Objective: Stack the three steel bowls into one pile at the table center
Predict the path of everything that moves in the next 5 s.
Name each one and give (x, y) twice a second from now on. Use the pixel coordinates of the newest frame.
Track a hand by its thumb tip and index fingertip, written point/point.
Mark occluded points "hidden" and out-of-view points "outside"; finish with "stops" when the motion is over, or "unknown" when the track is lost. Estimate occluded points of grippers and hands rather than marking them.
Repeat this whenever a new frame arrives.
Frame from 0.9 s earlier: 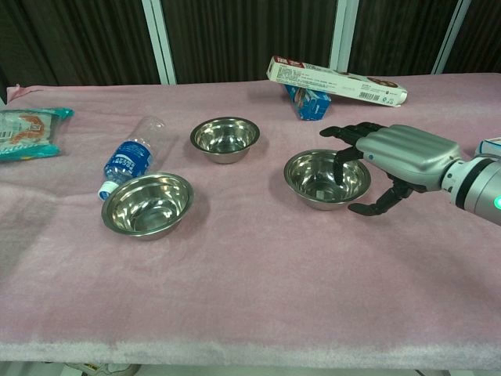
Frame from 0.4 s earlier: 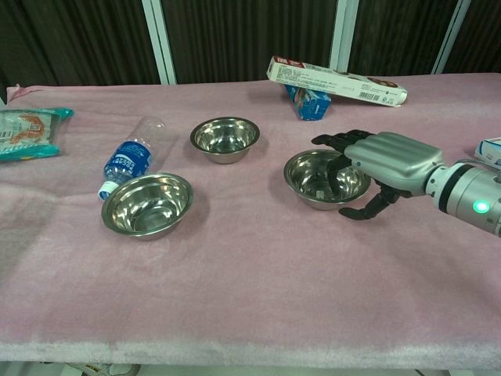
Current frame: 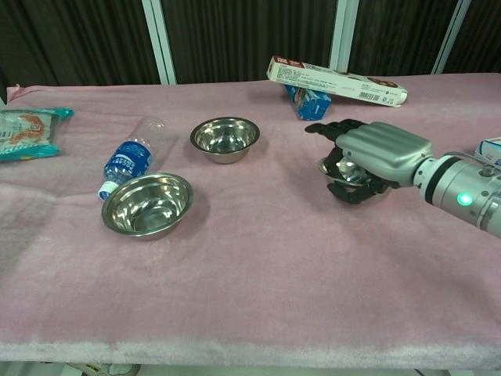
steel bowl: (357, 175) (312, 96) (234, 87) (226, 127) (225, 132) (224, 135) (226, 136) stops
steel bowl: (147, 206) (147, 206) (147, 206) (147, 206) (147, 206) (147, 206) (147, 206) (147, 206) (148, 206) (156, 190) (186, 118)
left robot hand: outside outside outside outside outside outside outside outside (108, 239)/(143, 186) (136, 214)/(142, 206) (157, 115)/(162, 108)
right robot hand: (329, 186)/(337, 177) (283, 105)/(290, 96) (205, 95)/(210, 89) (204, 142)/(205, 134) (210, 150)/(203, 136) (210, 152)/(201, 131) (269, 128)/(243, 66) (462, 107)/(442, 16) outside outside outside

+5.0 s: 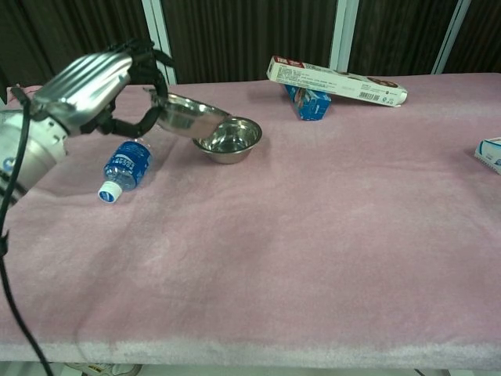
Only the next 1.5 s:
steel bowl: (188, 114) (203, 108) (224, 133) (227, 138)
left robot hand: (159, 109)/(163, 101) (185, 103)/(186, 95) (201, 146)/(195, 110) (88, 173)/(104, 111)

